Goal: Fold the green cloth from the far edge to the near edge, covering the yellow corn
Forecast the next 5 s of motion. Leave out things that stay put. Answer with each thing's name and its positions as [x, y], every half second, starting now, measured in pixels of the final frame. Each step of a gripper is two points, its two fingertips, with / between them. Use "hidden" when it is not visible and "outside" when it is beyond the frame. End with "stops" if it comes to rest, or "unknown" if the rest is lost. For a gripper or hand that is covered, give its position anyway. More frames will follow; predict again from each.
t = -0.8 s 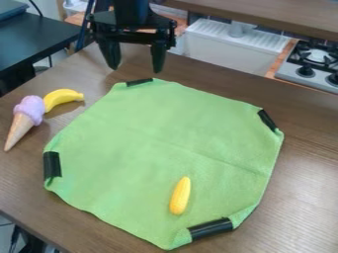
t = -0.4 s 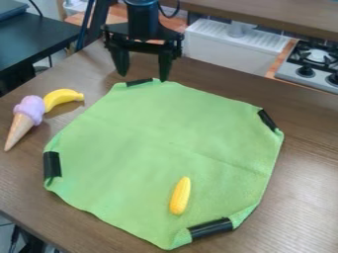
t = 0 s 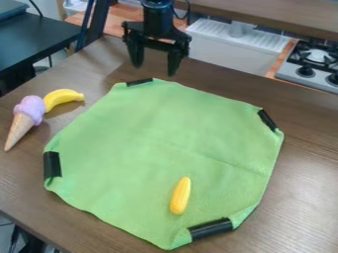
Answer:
green cloth: [164, 156] [164, 156] [164, 156] [164, 156] [163, 154] [162, 153] [162, 155] [164, 169] [165, 177] [166, 181] [166, 182]
black robot gripper: [137, 67]/[171, 76] [132, 63]/[157, 73] [126, 61]/[142, 73] [129, 66]/[143, 79] [130, 78]/[140, 88] [134, 88]/[138, 93] [153, 97]/[157, 101] [163, 149]/[166, 153] [178, 192]/[181, 197] [182, 218]/[184, 223] [167, 201]/[173, 212]

